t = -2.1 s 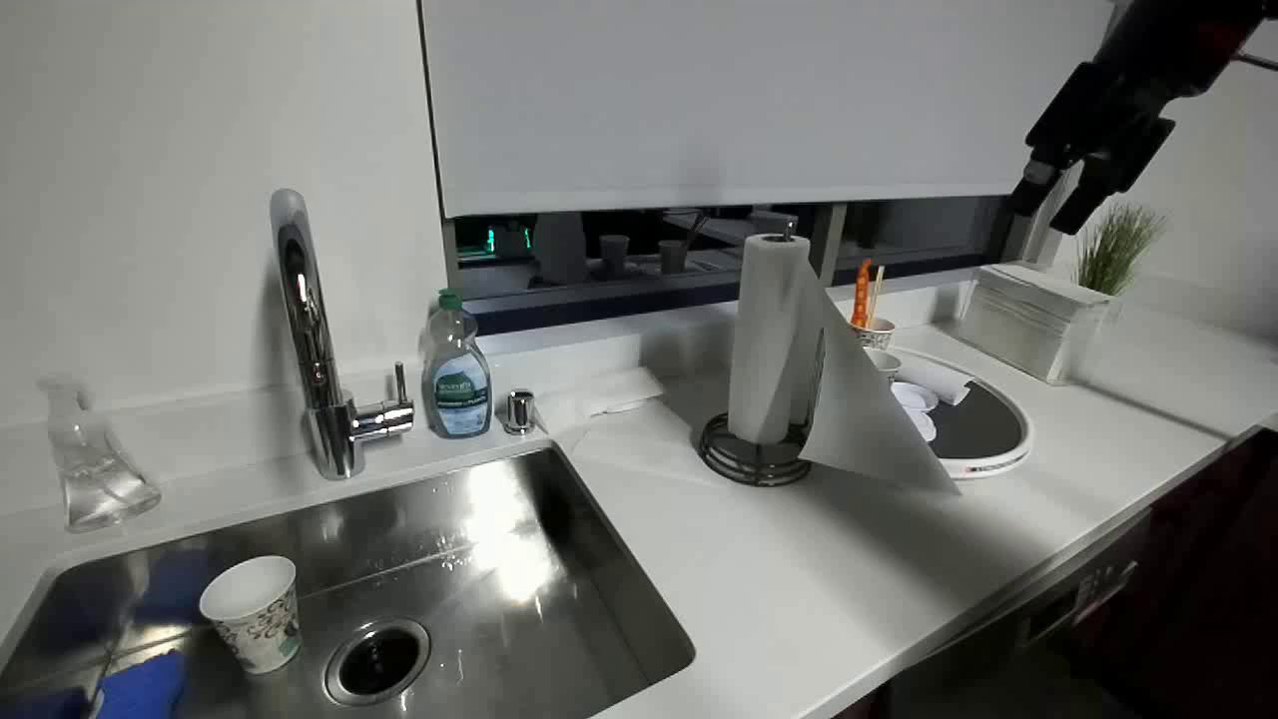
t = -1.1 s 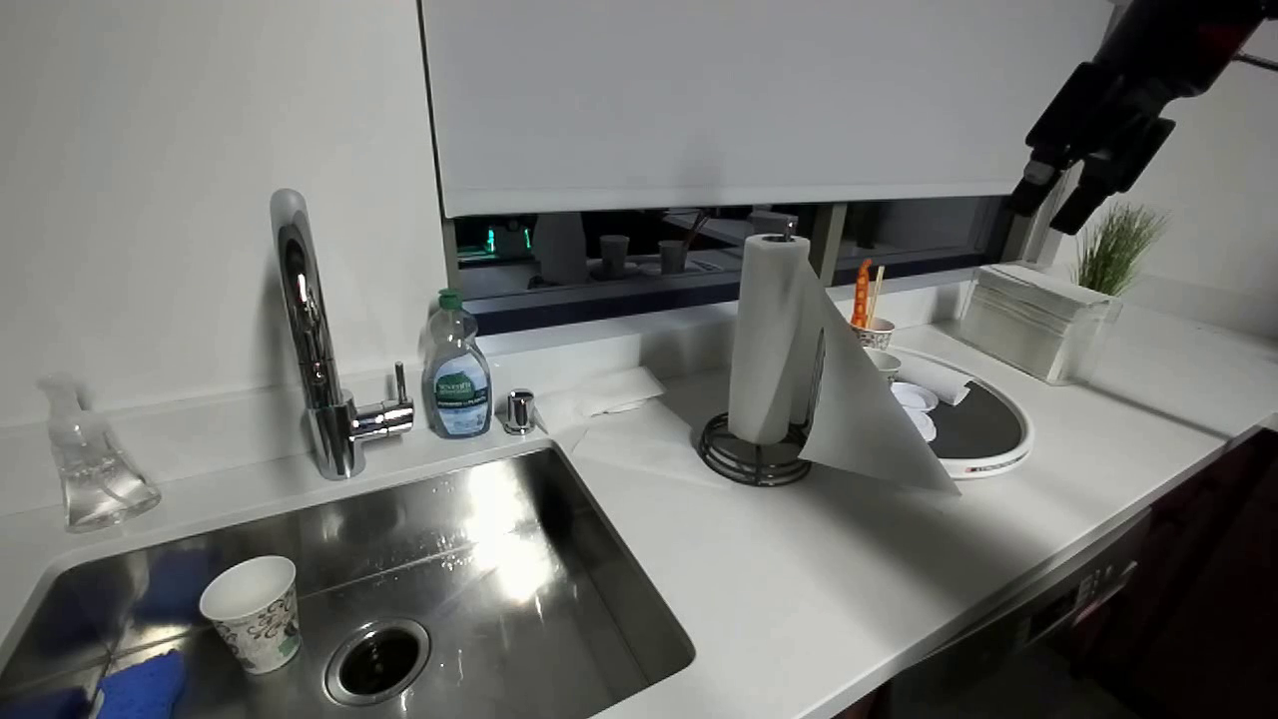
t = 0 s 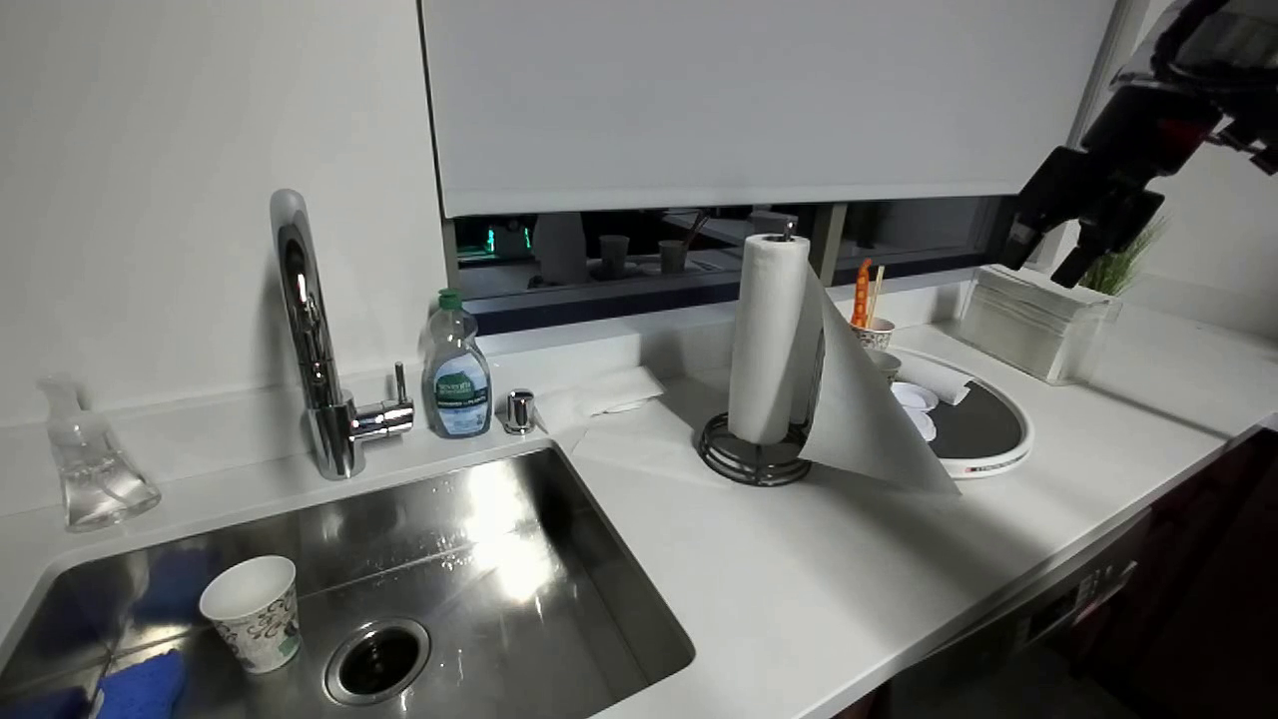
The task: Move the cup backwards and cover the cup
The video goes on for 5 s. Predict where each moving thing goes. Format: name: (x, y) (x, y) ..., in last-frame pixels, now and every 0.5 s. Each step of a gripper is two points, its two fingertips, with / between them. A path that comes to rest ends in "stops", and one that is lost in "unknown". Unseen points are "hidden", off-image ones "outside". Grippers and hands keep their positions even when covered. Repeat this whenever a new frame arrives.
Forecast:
paper cup: (875, 377) (875, 377) (875, 377) (875, 377) (875, 377) (875, 377) (876, 376) (873, 361) (857, 337) (841, 322) hidden
gripper: (1058, 286)/(1009, 270) (1064, 326)/(1025, 312) (1062, 327)/(1011, 314) (1017, 356)/(958, 347) (962, 352)/(905, 346) (946, 351)/(891, 345) (920, 371)/(889, 367) (906, 368)/(904, 368) (889, 319)/(887, 319) (859, 326)/(857, 325) (860, 333)/(843, 328)

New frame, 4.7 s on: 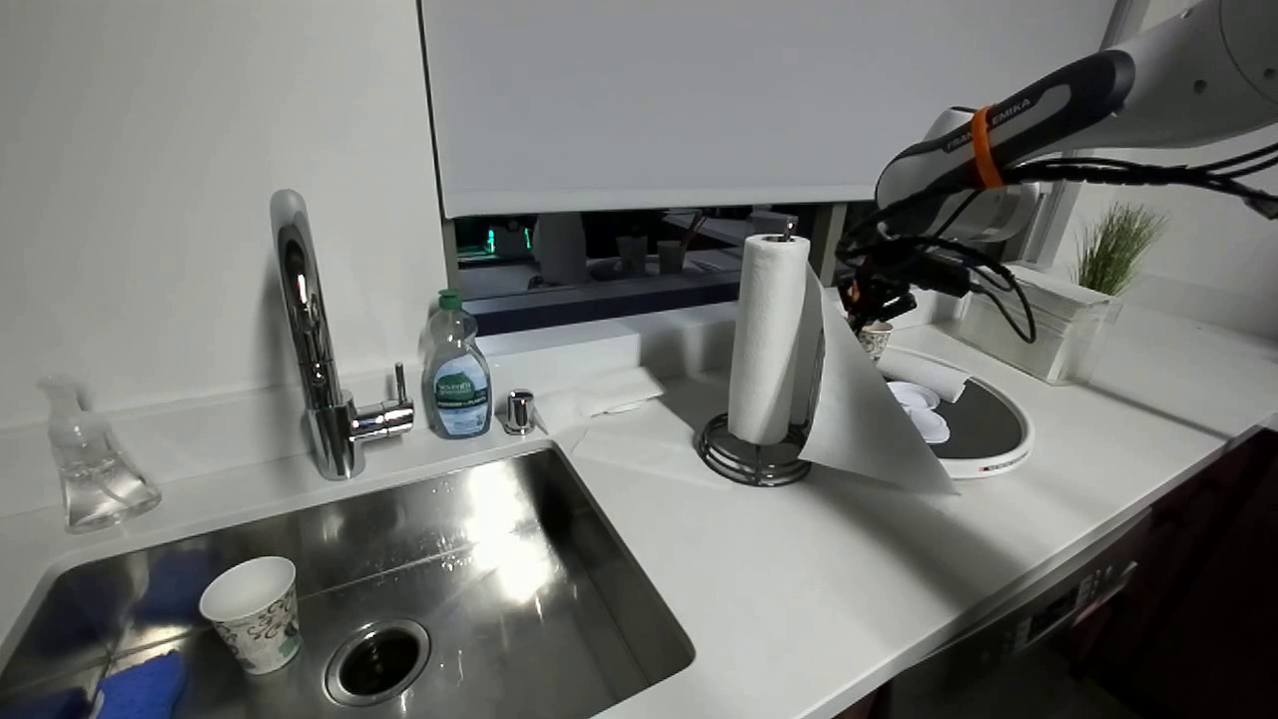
white plastic cup lid: (921, 425) (921, 425) (921, 425) (921, 425) (921, 425) (921, 425) (921, 425) (921, 425) (919, 422) (916, 410) (925, 367)
gripper: (854, 334)/(852, 333) (871, 322)/(841, 313) (963, 339)/(903, 329) (991, 398)/(927, 385) (971, 389)/(911, 375) (940, 403)/(885, 391) (915, 406)/(878, 397) (906, 409)/(867, 400) (902, 414)/(872, 408) (889, 411)/(883, 410) (911, 356)/(907, 356)

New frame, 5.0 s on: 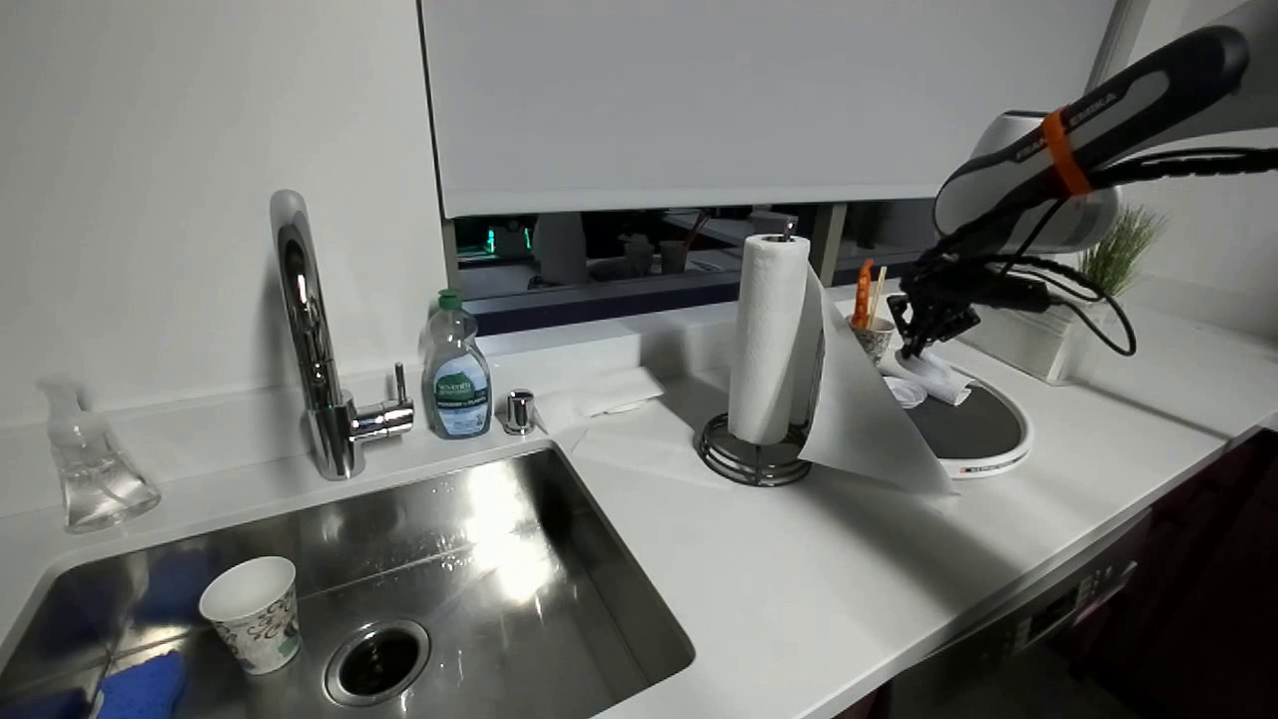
white plastic cup lid: (925, 367) (933, 287) (919, 278) (885, 281) (865, 292) (860, 295) (845, 310) (832, 304) (829, 304) (827, 310) hidden
gripper: (911, 356)/(907, 356) (924, 277)/(920, 277) (911, 271)/(907, 271) (879, 274)/(876, 275) (861, 289)/(858, 290) (855, 293)/(852, 295) (836, 313)/(834, 315) (827, 310)/(825, 311) stops

